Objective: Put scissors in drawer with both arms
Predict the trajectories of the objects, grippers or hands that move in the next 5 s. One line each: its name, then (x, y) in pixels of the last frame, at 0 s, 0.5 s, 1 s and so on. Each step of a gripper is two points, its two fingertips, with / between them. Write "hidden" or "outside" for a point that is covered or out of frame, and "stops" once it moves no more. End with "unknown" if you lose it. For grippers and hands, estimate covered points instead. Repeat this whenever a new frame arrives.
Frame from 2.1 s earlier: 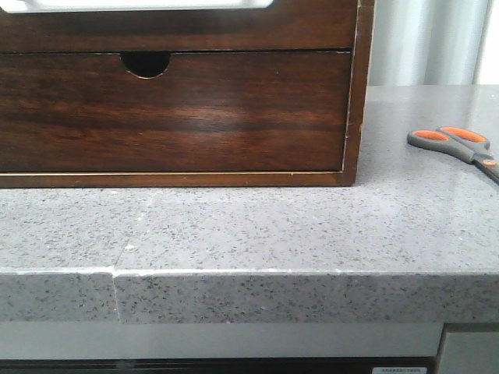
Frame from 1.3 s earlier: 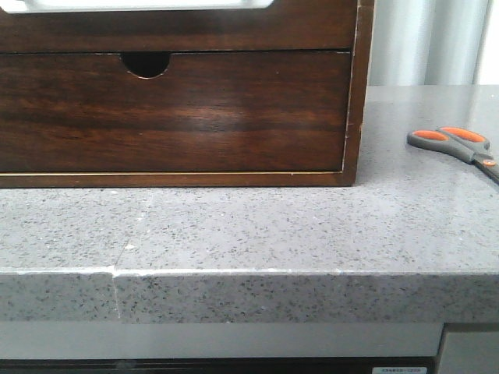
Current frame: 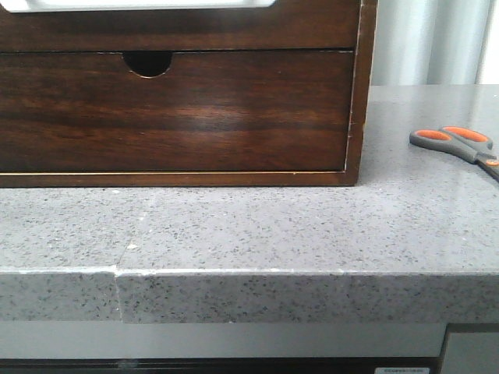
grey and orange scissors: (463, 150) (463, 150) (463, 150) (463, 150) (465, 150) (466, 150) (466, 150) (466, 150) (459, 150) (458, 150) (444, 150)
wooden drawer with white handle: (176, 25) (176, 25) (176, 25) (176, 25) (178, 25) (181, 24) (183, 24) (187, 23) (185, 23) (185, 24) (180, 26)

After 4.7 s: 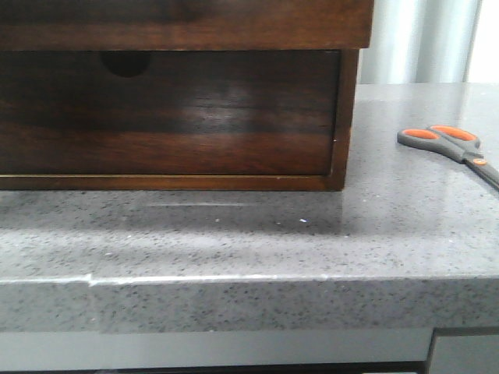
grey and orange scissors: (452, 150) (439, 151) (437, 151) (437, 151) (444, 152) (455, 152) stops
wooden drawer with white handle: (183, 25) (177, 27) (180, 27) (181, 27) (186, 47) (195, 47) stops
right gripper: outside outside outside outside outside outside outside outside outside (475, 126)/(497, 126) (454, 147)/(493, 147)

